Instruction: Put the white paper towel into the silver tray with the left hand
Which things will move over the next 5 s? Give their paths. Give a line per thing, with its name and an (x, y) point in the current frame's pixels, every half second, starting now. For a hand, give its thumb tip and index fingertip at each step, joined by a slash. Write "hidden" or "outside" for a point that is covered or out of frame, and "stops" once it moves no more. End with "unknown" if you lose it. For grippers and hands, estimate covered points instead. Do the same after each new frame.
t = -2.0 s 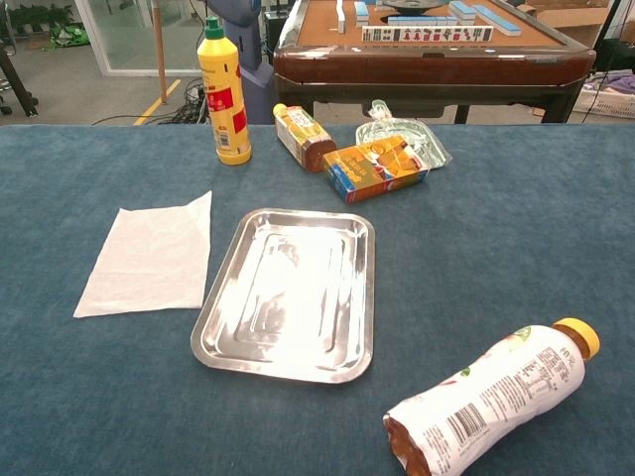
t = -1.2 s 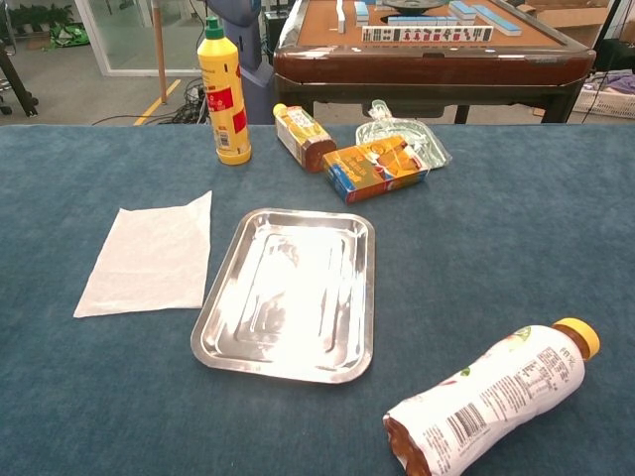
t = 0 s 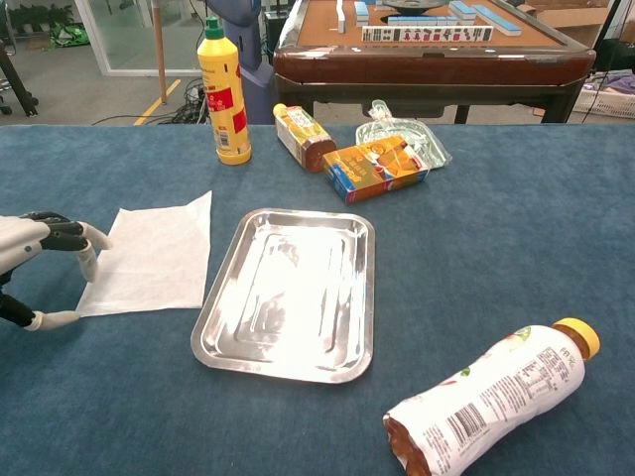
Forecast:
white paper towel: (151, 259) (151, 259) (151, 259) (153, 255) (153, 252) (155, 249) (159, 243) (160, 239) (161, 232) (173, 217) (219, 208)
left robot hand: (78, 315)/(91, 280) (90, 317)/(102, 282) (97, 318)/(108, 284) (100, 313)/(108, 280) (97, 309)/(105, 276) (98, 302)/(104, 273) (98, 291)/(104, 274) (101, 278)/(100, 272) (103, 265)/(100, 262) (130, 240)/(126, 238) (201, 217)/(197, 216)

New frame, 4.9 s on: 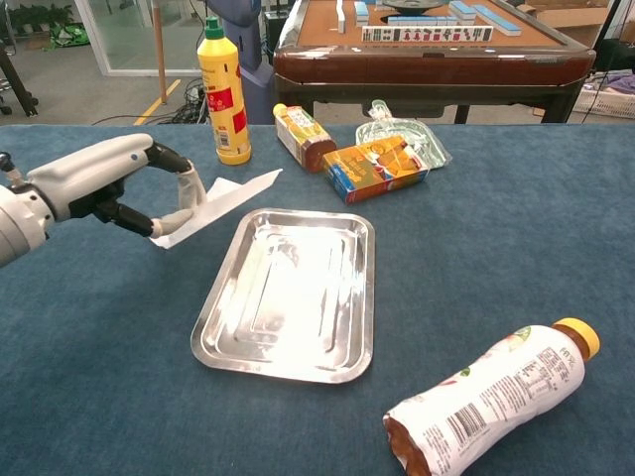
white paper towel: (210, 204) (276, 231) (295, 264) (297, 277) (296, 276) (300, 273) (297, 276) (296, 279) (295, 284) stops
left robot hand: (192, 212)/(188, 211) (263, 251)/(259, 249) (260, 298)/(256, 294) (247, 311)/(243, 306) (247, 309)/(243, 304) (256, 309)/(251, 304) (252, 309)/(261, 300) (250, 316)/(269, 288) (231, 303)/(258, 250) (163, 266)/(191, 201) (18, 210)/(37, 149)

